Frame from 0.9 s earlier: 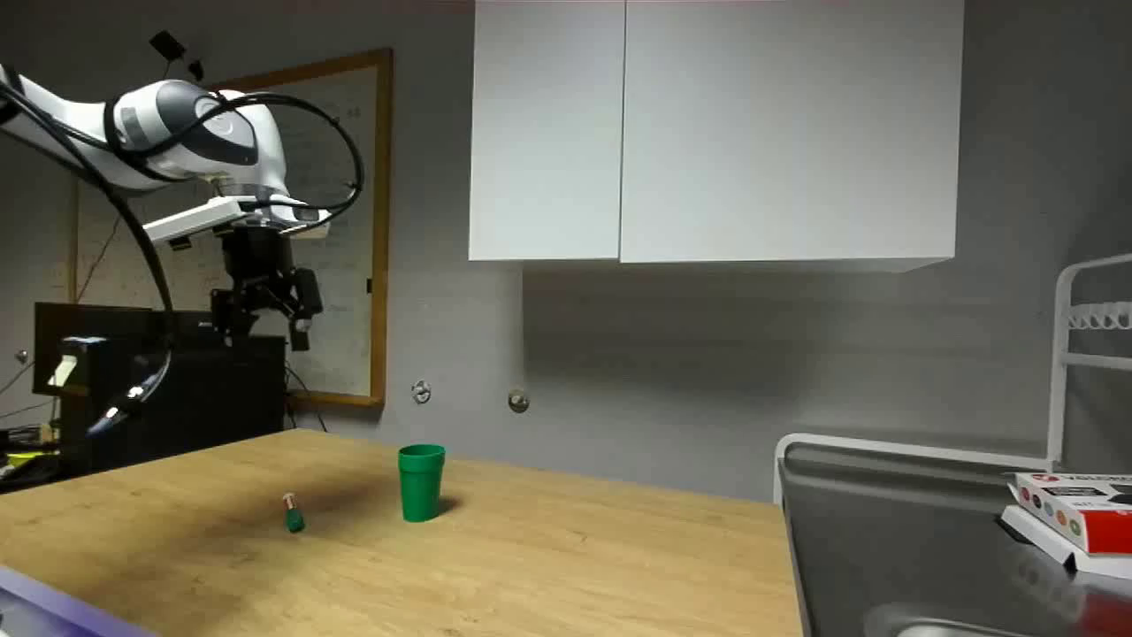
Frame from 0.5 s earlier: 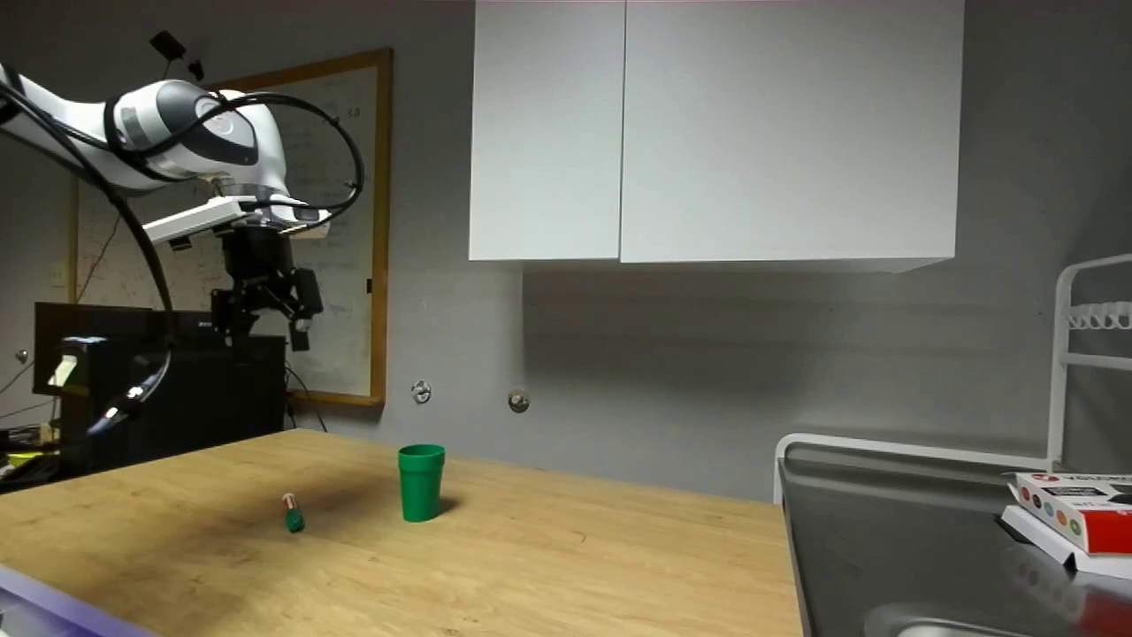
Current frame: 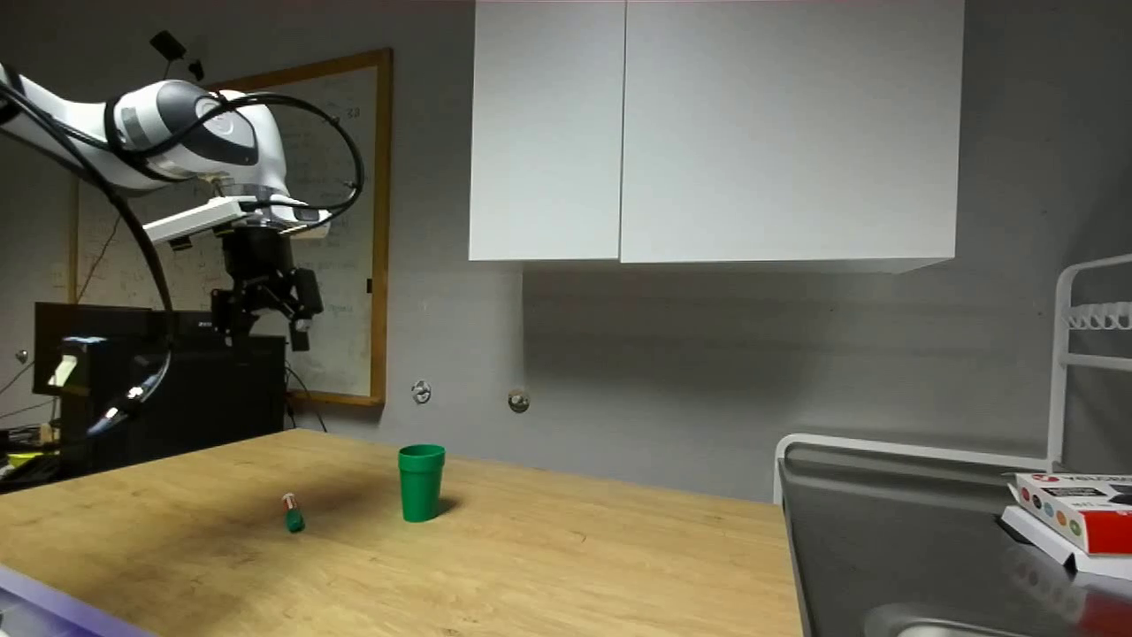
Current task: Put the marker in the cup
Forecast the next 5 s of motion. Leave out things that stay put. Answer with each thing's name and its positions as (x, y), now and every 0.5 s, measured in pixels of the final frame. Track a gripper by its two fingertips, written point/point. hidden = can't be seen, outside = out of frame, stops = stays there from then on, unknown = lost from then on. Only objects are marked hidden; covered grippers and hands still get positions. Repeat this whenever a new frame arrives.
gripper: (298, 351)/(245, 363) (298, 351)/(245, 363) (298, 351)/(245, 363) (300, 362)/(246, 373) (306, 384)/(250, 393) (311, 416)/(250, 423) (330, 449)/(267, 458) (337, 465)/(275, 473) (341, 482)/(282, 492) (336, 498)/(277, 509) (331, 502)/(275, 512)

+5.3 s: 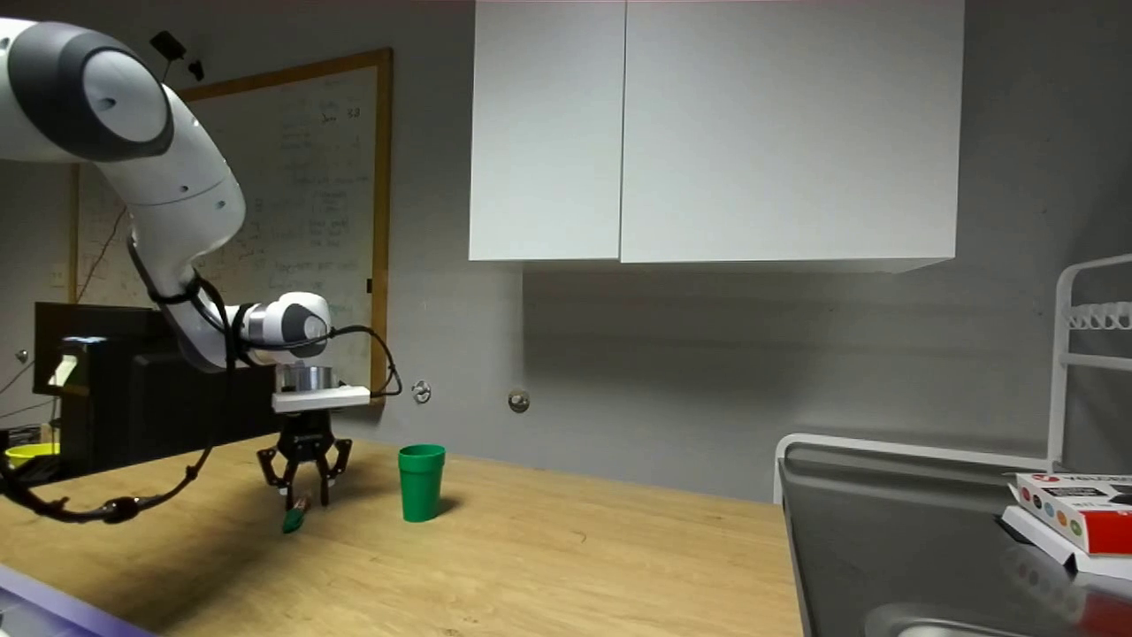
green-capped marker: (295, 515) (312, 488) (329, 462) (347, 424) (371, 396) (398, 385) (414, 397) (430, 409) (428, 416) (426, 422) (420, 449)
gripper: (322, 505)/(289, 512) (314, 506)/(301, 508) (334, 468)/(322, 471) (357, 411)/(346, 415) (393, 386)/(384, 389) (420, 373)/(414, 375) (434, 388)/(432, 390) (447, 399)/(448, 400) (448, 406)/(450, 406) (439, 414)/(443, 414) (431, 411)/(446, 413)

